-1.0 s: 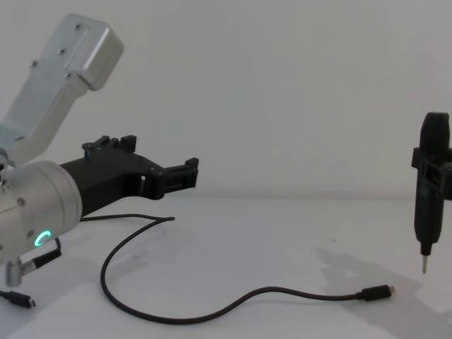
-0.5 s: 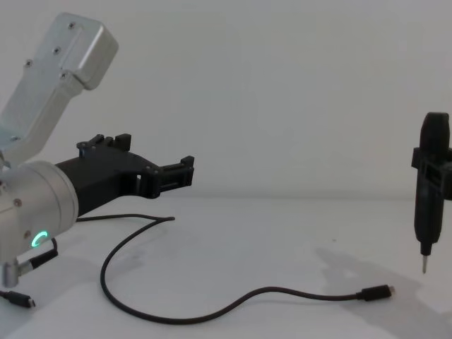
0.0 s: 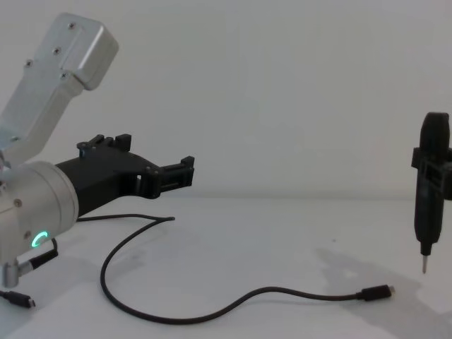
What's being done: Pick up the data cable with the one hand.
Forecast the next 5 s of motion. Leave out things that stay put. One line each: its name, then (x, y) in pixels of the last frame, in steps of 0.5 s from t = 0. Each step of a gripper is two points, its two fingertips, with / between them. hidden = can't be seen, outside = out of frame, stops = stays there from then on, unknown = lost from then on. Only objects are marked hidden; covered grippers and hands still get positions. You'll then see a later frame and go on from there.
left gripper: (189, 163)/(125, 141) (193, 165)/(129, 142) (200, 170)/(138, 145) (219, 189)/(163, 158) (235, 222)/(187, 186) (250, 253)/(207, 215) (260, 273)/(218, 235) (268, 287)/(226, 249) (275, 300)/(233, 263) (273, 302)/(242, 273) (263, 294)/(251, 281)

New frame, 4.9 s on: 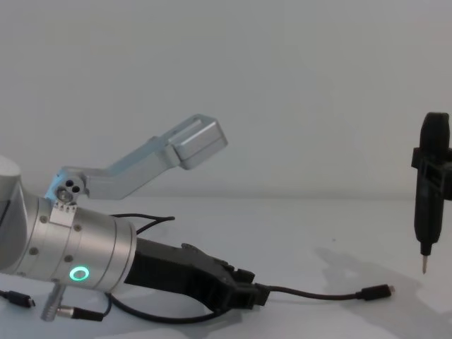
black data cable: (197, 280) (191, 277) (194, 269) (199, 255) (200, 249) stops
black voltage tester pen: (431, 186) (431, 186) (430, 174) (426, 153) (418, 154) (414, 143) (413, 138) (415, 139) (416, 141) (414, 142) (412, 143)
left gripper: (264, 295)/(250, 280) (256, 290)/(253, 285) (261, 277)/(258, 272) (268, 252)/(265, 247) (270, 242)/(267, 237) (271, 238)/(268, 233) stops
right gripper: (418, 158)/(434, 156) (418, 158)/(434, 156) (418, 145)/(434, 144) (415, 122)/(432, 122) (409, 123)/(426, 123) (406, 112)/(423, 112) (405, 105)/(422, 106) (406, 107)/(423, 107) (407, 110)/(424, 110) (405, 111)/(422, 111) (403, 111)/(420, 112)

